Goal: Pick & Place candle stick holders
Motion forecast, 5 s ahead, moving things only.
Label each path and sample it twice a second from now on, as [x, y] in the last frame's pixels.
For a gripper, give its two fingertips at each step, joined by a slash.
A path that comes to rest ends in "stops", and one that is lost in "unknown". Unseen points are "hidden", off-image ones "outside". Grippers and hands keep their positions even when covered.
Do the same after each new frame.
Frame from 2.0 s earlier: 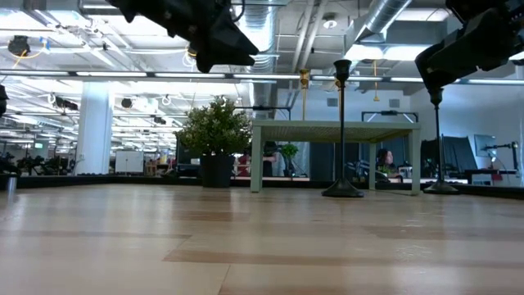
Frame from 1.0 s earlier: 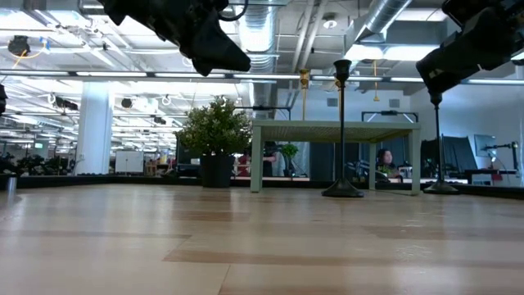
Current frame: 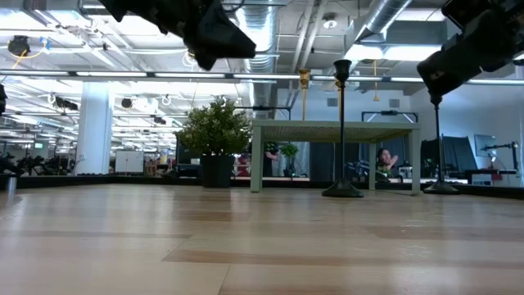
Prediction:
robot's left gripper: [248, 49]/[248, 43] [206, 41]/[203, 36] [194, 63]/[190, 59] stops
robot's right gripper: [432, 66]/[432, 66] [424, 50]/[424, 50] [422, 58]/[422, 58] [426, 61]/[426, 61] [427, 62]/[427, 62] [409, 68]/[405, 72] [399, 96]/[396, 101] [376, 104]/[375, 110] [354, 74]/[356, 90] [376, 53]/[374, 63] [418, 30]/[416, 36]

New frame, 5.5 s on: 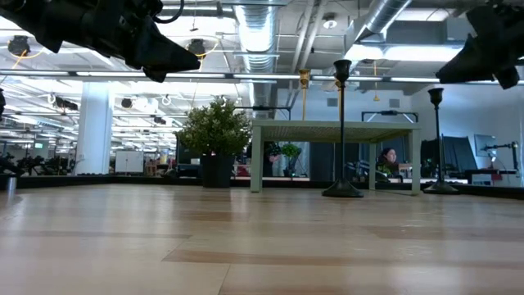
robot's right gripper: [437, 76]/[440, 80] [421, 75]/[425, 77] [422, 25]/[427, 27] [447, 52]/[452, 52] [443, 90]/[449, 90] [432, 108]/[440, 108] [436, 116]/[452, 114] [425, 109]/[448, 107] [435, 123]/[456, 121] [427, 125]/[442, 123] [438, 124]/[440, 124]

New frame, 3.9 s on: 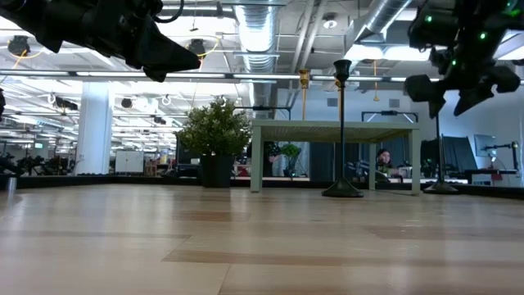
black candlestick holder: [439, 141] [440, 141] [441, 141] [434, 131] [422, 115] [407, 96] [391, 77] [381, 68] [377, 74] [373, 80] [368, 82]
robot's right gripper: [433, 116]/[454, 113] [430, 128]/[447, 126] [436, 124]/[441, 123] [436, 123]/[437, 123] [416, 97]/[416, 97] [409, 53]/[409, 53] [392, 44]/[392, 44] [376, 59]/[376, 59] [367, 62]/[367, 62] [366, 72]/[366, 72] [364, 68]/[364, 68]

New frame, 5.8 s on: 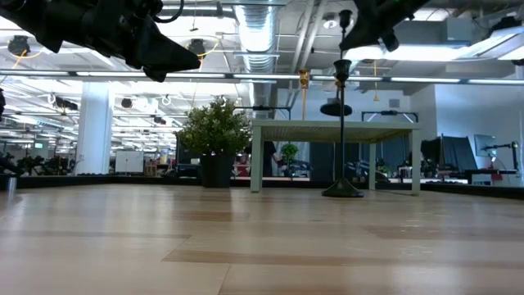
black candlestick holder: [340, 63] [328, 69] [354, 69] [370, 72] [369, 79] [366, 82] [366, 85] [366, 86] [370, 86] stops
robot's right gripper: [341, 48]/[341, 48] [328, 54]/[328, 54] [356, 53]/[356, 53] [368, 58]/[368, 58] [363, 65]/[363, 65] [364, 72]/[364, 72] [364, 74]/[364, 74] [364, 75]/[364, 76] [363, 76]/[366, 76] [368, 68]/[377, 70] [405, 34]/[411, 41]

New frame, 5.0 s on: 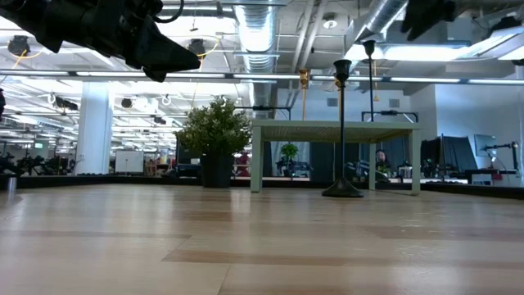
robot's left gripper: [195, 62]/[192, 58] [195, 62]/[192, 58] [199, 52]/[196, 47] [255, 63]/[255, 60] [280, 82]/[284, 83] [302, 91]/[312, 87] [329, 102]/[340, 96] [334, 100]/[345, 94] [341, 102]/[353, 96] [344, 100]/[348, 99] [348, 95]/[348, 95]
robot's right gripper: [405, 34]/[411, 41] [451, 48]/[452, 54] [421, 68]/[419, 76] [420, 20]/[413, 28] [425, 24]/[418, 32] stops

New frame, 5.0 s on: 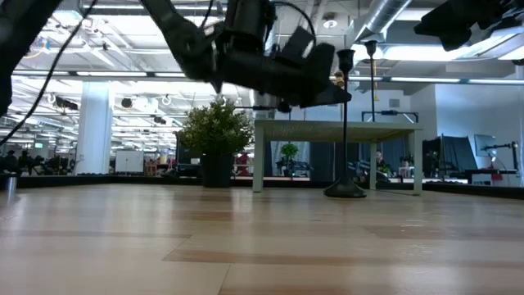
black candlestick holder: [346, 124] [293, 52] [272, 40] [274, 65] [275, 73] [275, 77] [274, 80] stops
robot's left gripper: [348, 95]/[348, 95] [301, 11]/[302, 10] [266, 11]/[266, 11] [275, 48]/[275, 48] [270, 58]/[271, 58] [274, 64]/[274, 64] [276, 65]/[276, 65] [275, 64]/[278, 62] [271, 52]/[277, 49] [258, 37]/[262, 33] [259, 41]/[259, 41]
robot's right gripper: [423, 26]/[416, 33] [423, 26]/[416, 33] [423, 26]/[416, 33] [423, 26]/[416, 33] [423, 26]/[416, 33] [423, 26]/[416, 33] [423, 26]/[416, 33] [423, 26]/[416, 33] [423, 27]/[417, 34] [423, 28]/[417, 35] [412, 40]/[411, 45]

